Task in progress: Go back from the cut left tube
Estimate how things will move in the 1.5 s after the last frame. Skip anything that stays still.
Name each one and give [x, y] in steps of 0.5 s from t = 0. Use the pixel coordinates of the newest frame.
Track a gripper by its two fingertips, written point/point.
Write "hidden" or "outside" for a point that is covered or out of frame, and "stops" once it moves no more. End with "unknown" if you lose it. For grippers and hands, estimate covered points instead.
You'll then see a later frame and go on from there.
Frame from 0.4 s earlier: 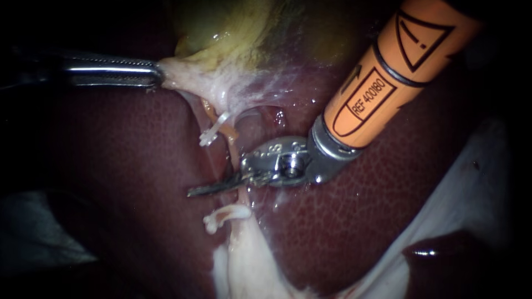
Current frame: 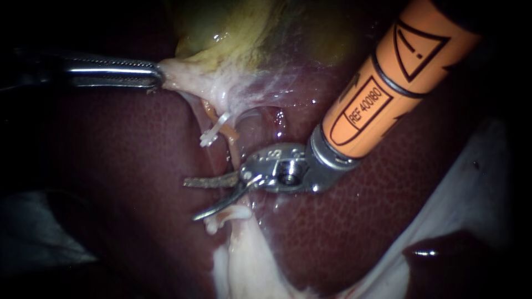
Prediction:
yellow-green gallbladder with clipped tube: [248, 55] [248, 55] [249, 55] [257, 60]
left gripper: [163, 69]/[164, 81] [163, 70]/[164, 82] [166, 71]/[166, 84] [194, 96]/[194, 108]
right gripper: [183, 182]/[193, 219] [241, 185]/[252, 227] [326, 147]/[331, 196] [349, 137]/[350, 187]

